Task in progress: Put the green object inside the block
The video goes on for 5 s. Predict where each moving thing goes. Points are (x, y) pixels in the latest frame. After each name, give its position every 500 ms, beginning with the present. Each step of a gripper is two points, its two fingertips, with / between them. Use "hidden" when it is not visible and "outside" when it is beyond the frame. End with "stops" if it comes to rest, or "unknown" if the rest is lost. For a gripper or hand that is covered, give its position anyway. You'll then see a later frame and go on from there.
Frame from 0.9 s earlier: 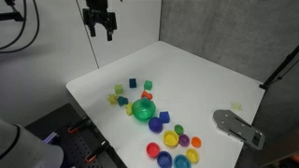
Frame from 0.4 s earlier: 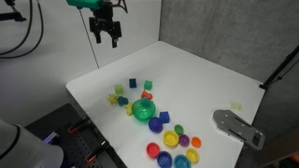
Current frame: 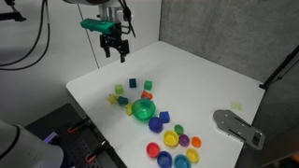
dark teal toy block: (122, 101) (122, 101) (122, 101) (122, 101) (122, 101) (122, 101) (122, 101) (123, 101) (128, 99) (136, 96) (145, 94)
gripper: (123, 62)/(109, 58) (128, 69)/(115, 63) (128, 74)/(115, 68) (128, 85)/(116, 79) (126, 95)/(116, 88) (127, 99)/(118, 93) (127, 102)/(118, 95) (125, 102)/(120, 98) (128, 97)/(125, 95) (134, 88)/(131, 86) (148, 94)/(145, 93)

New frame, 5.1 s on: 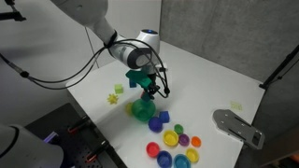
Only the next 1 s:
dark teal toy block: (147, 97) (143, 108) (143, 108)
gripper: (150, 97)/(147, 95) (153, 100)/(143, 94) (148, 92)/(136, 85)

